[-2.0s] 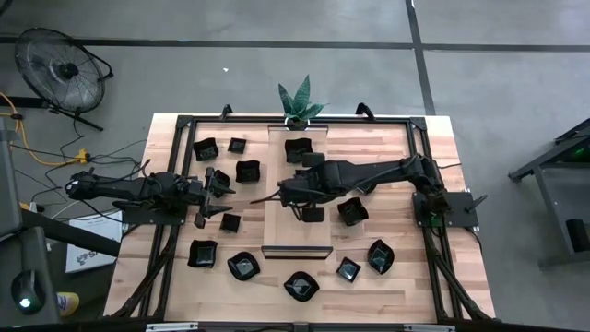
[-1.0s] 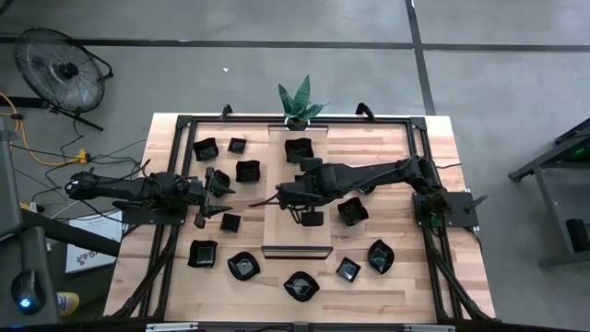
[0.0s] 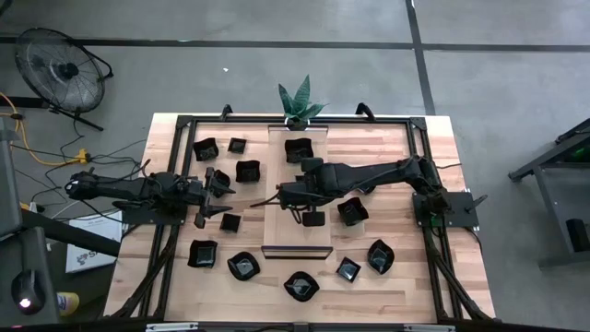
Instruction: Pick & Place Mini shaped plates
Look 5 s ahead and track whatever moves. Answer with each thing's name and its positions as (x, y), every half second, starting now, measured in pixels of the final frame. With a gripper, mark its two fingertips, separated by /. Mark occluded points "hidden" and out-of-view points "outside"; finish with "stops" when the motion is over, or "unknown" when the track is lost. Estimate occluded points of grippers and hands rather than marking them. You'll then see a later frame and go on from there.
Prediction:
robot's right gripper: (307, 192)/(307, 192) (309, 193)/(309, 192) (310, 194)/(309, 193) (310, 195)/(310, 192) (311, 197)/(311, 189) (323, 196)/(324, 188) (325, 198)/(327, 190) (338, 201)/(340, 193) (376, 214)/(380, 208) (374, 235)/(379, 230) (368, 246)/(373, 241)

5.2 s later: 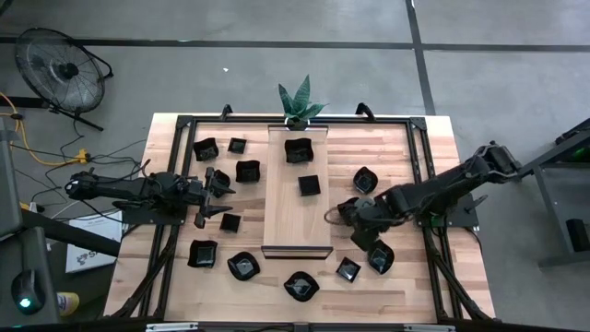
black wavy square bowl: (352, 211) (352, 211) (352, 211) (354, 211) (355, 211) (357, 209) (354, 197) (339, 170) (318, 147) (299, 143) (297, 145)
robot's right gripper: (366, 234)/(370, 229) (372, 212)/(378, 209) (367, 210)/(372, 207) (364, 211)/(370, 208) (366, 210)/(368, 209) (369, 208)/(369, 208) (371, 195)/(371, 195) (355, 169)/(355, 169) (328, 145)/(328, 145) (308, 144)/(308, 144) (309, 146)/(309, 146)

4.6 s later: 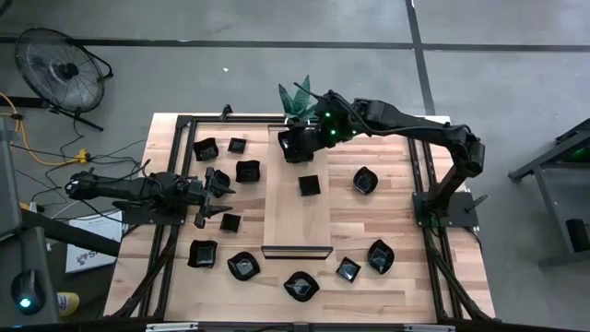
robot's right gripper: (308, 144)/(308, 144) (311, 148)/(311, 148) (310, 147)/(310, 146) (309, 147)/(309, 147) (310, 149)/(311, 149) (310, 150)/(312, 149) (321, 155)/(324, 153) (367, 179)/(370, 177) (375, 185)/(378, 183) stops

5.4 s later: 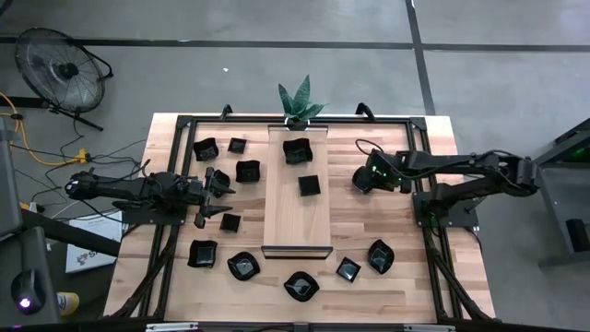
black rounded bowl: (364, 180) (363, 180) (363, 181) (362, 183) (361, 182) (362, 181) (358, 178) (342, 180) (320, 188) (301, 198) (297, 203)
robot's right gripper: (371, 186)/(374, 187) (370, 185)/(373, 185) (370, 183)/(371, 183) (370, 186)/(370, 186) (370, 183)/(371, 183) (371, 181)/(371, 181) (366, 177)/(366, 177) (353, 174)/(353, 174) (328, 180)/(328, 180) (309, 191)/(309, 191) (306, 193)/(306, 193)

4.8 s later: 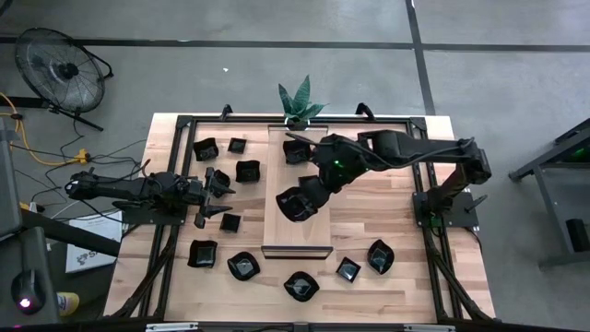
black rounded bowl: (296, 204) (297, 202) (298, 206) (298, 211) (297, 218) (296, 225) stops
robot's right gripper: (306, 195)/(306, 195) (309, 191)/(309, 191) (306, 198)/(306, 198) (308, 203)/(308, 203) (306, 211)/(306, 211) (305, 217)/(305, 217) (302, 215)/(302, 215) (302, 214)/(304, 212) (304, 214)/(307, 211) (313, 214)/(316, 210) (335, 212)/(339, 208)

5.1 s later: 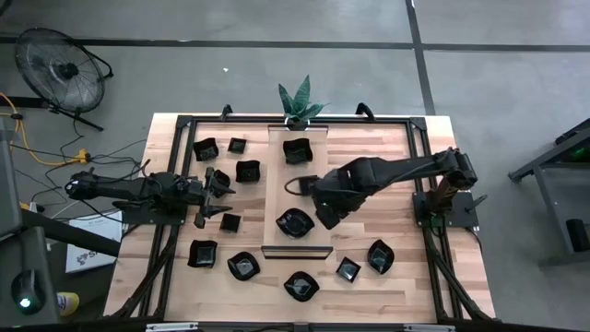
robot's right gripper: (341, 209)/(346, 205) (354, 198)/(360, 195) (373, 223)/(378, 221) (386, 239)/(391, 237) (384, 245)/(389, 242) (383, 247)/(387, 244) stops

